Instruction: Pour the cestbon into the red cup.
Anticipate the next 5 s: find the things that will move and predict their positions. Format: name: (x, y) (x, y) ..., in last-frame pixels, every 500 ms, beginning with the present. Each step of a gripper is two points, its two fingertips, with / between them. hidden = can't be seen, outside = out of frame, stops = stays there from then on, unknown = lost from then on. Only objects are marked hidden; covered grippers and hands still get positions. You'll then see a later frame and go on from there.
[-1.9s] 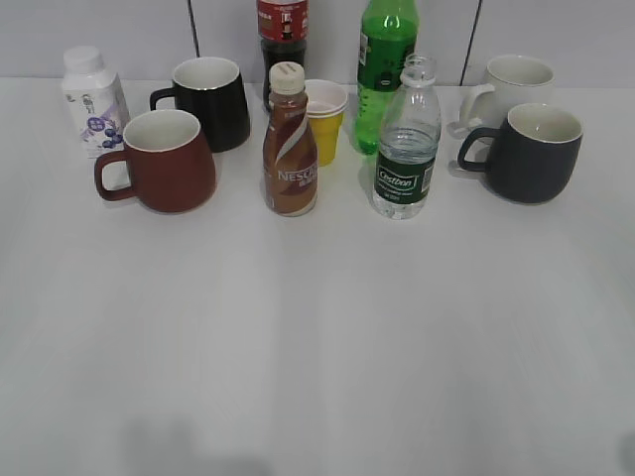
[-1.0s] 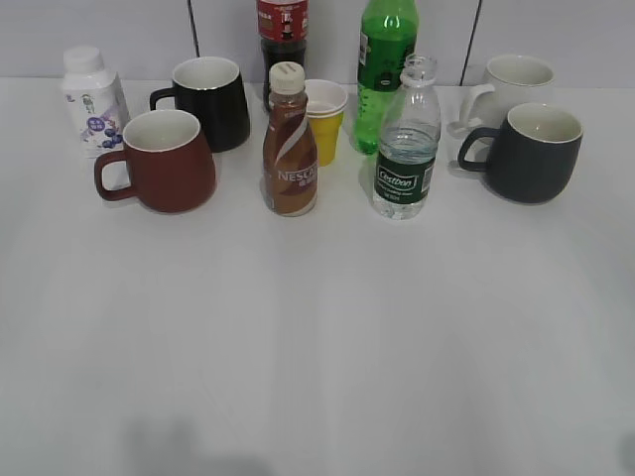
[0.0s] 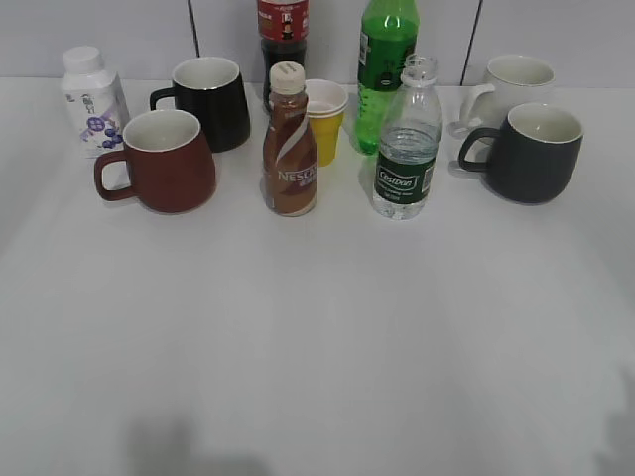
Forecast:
red mug: (162, 161) (162, 161) (162, 161) (162, 161) (162, 161) (162, 161) (167, 153) (163, 160) (153, 165) (182, 177) (221, 203)
clear Cestbon water bottle: (407, 141) (407, 141) (407, 141) (407, 141) (407, 141) (407, 141) (407, 141) (407, 141) (399, 136) (397, 134) (396, 130)
robot's left gripper: outside outside outside/(21, 162) (64, 193)/(87, 197) (82, 179)/(106, 182) (98, 175)/(120, 177) (119, 156)/(131, 158) (126, 155)/(132, 156) (96, 146)/(102, 148) (144, 147)/(149, 149) (179, 160)/(184, 163)
robot's right gripper: outside outside (542, 111)/(583, 96) (488, 126)/(524, 112) (487, 126)/(523, 112) (487, 126)/(523, 112) (487, 136)/(522, 122) (440, 163)/(487, 144) (383, 166)/(433, 150) (361, 160)/(407, 148) (361, 158)/(394, 149)

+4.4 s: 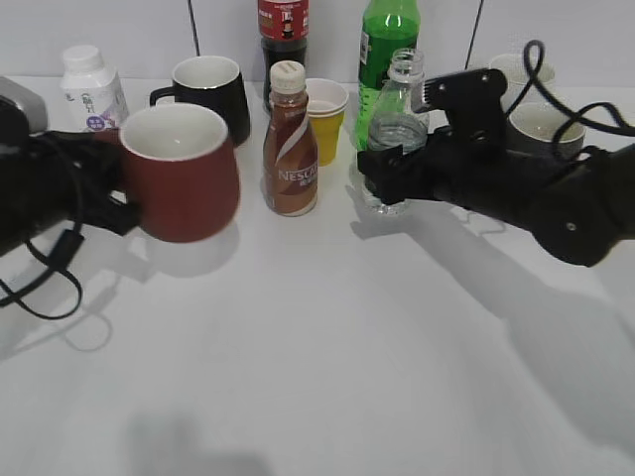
red mug: (174, 172) (215, 199) (246, 219) (268, 231) (279, 242) (283, 251) (286, 255) (286, 259) (287, 272) (287, 278) (288, 281)
clear Cestbon water bottle: (397, 135) (397, 131) (389, 128) (380, 131) (373, 136) (368, 136) (364, 134) (362, 123) stops
robot's left gripper: (130, 141)/(136, 144) (174, 158)/(180, 161) (200, 167)/(205, 171) (231, 192)/(236, 196) (254, 191)/(258, 195) (259, 193)/(263, 197) (262, 197)/(266, 202) (264, 200)/(268, 205) (264, 211)/(267, 216) (267, 220)/(271, 225) (269, 222)/(272, 227)
robot's right gripper: (364, 161)/(411, 148) (361, 158)/(394, 150) (370, 163)/(402, 139) (357, 179)/(375, 133) (358, 153)/(368, 102) (363, 145)/(363, 95) (360, 133)/(360, 82) (358, 121)/(356, 70) (357, 112)/(354, 61) stops

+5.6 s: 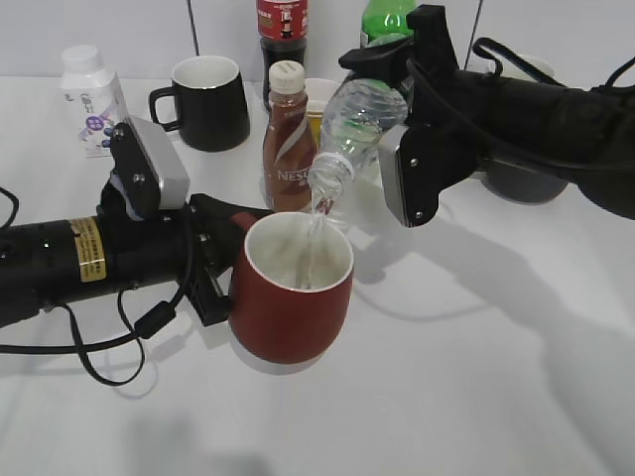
red mug: (290, 286) (290, 286) (290, 286) (289, 277) (288, 269) (256, 232) (185, 159) (158, 154) (171, 159) stops
clear Cestbon water bottle: (360, 124) (359, 122) (358, 119) (355, 114) (351, 110) (363, 87) (395, 42) (424, 62) (421, 77) (419, 82) (410, 107)
robot's left gripper: (270, 223)/(273, 228) (270, 224)/(273, 229) (269, 224)/(273, 229) (269, 224)/(273, 229) (268, 222)/(271, 226) (257, 187)/(260, 191) (153, 121)/(158, 124) (111, 131)/(116, 133) (125, 146)/(129, 147) (109, 154)/(133, 158) (94, 160)/(121, 165)
robot's right gripper: (358, 109)/(350, 60) (355, 104)/(347, 56) (353, 99)/(344, 51) (353, 98)/(344, 50) (351, 111)/(345, 61) (329, 115)/(349, 65) (357, 53)/(397, 25) (386, 88)/(426, 74) (385, 105)/(424, 91) (384, 106)/(424, 92) (373, 141)/(409, 128)

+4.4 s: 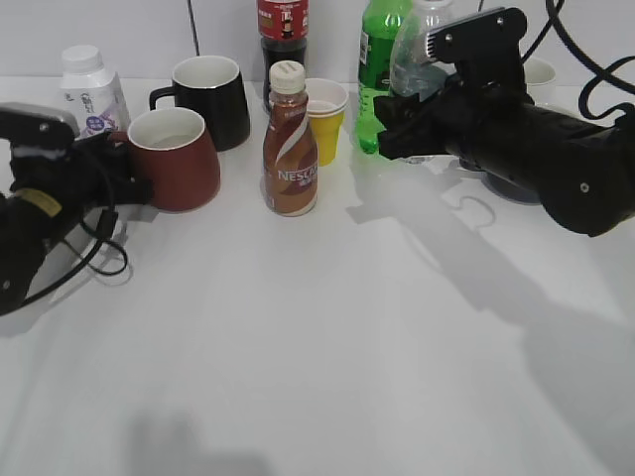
clear Cestbon water bottle: (421, 77) (412, 102) (403, 121) (398, 123) stops
robot's left gripper: (112, 142)/(135, 146) (100, 165)/(127, 171) (46, 131)/(77, 135) (6, 110)/(40, 112) outside/(34, 119) outside outside outside outside outside outside
robot's right gripper: (385, 105)/(424, 92) (374, 131)/(411, 118) (368, 150)/(411, 137) (371, 153)/(418, 140) (393, 194)/(442, 184) (482, 281)/(537, 259) outside outside outside outside outside

